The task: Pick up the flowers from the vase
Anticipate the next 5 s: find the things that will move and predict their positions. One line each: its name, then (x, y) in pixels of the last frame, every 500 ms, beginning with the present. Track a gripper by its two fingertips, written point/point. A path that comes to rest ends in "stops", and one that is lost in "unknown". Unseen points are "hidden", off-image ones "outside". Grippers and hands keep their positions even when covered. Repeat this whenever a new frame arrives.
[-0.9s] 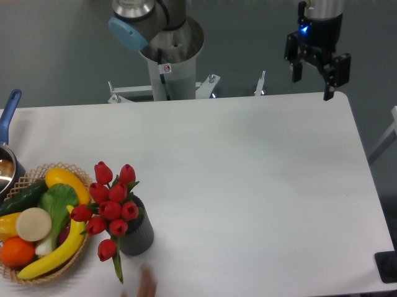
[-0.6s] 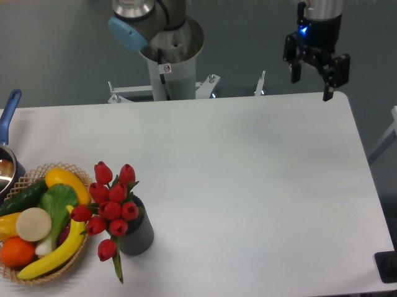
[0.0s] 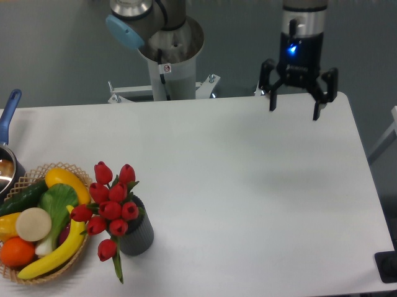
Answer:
gripper: (314, 115)/(275, 107) (273, 154)/(234, 144) (228, 173)/(191, 157) (201, 183)/(168, 163) (181, 187)/(150, 165) (165, 198)/(137, 173) (156, 205)/(129, 179) (143, 210)/(116, 182) (138, 216)/(111, 188) (131, 223)/(105, 194) (124, 220)/(108, 202)

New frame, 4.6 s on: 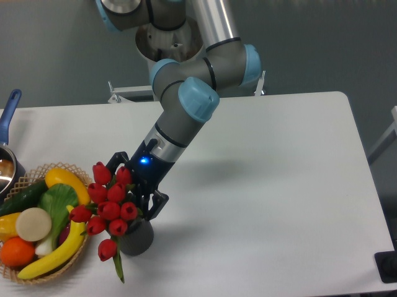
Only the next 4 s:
red tulip bouquet: (110, 211) (106, 208) (103, 205) (107, 198) (114, 186) (122, 173) (125, 162) (160, 148) (246, 141)
gripper: (131, 223)/(106, 195) (123, 219)/(108, 203) (123, 217)/(109, 202) (125, 210)/(110, 196) (133, 200)/(116, 185) (133, 192)/(115, 176) (125, 183)/(107, 168) (151, 173)/(132, 158) (245, 163)/(222, 151)

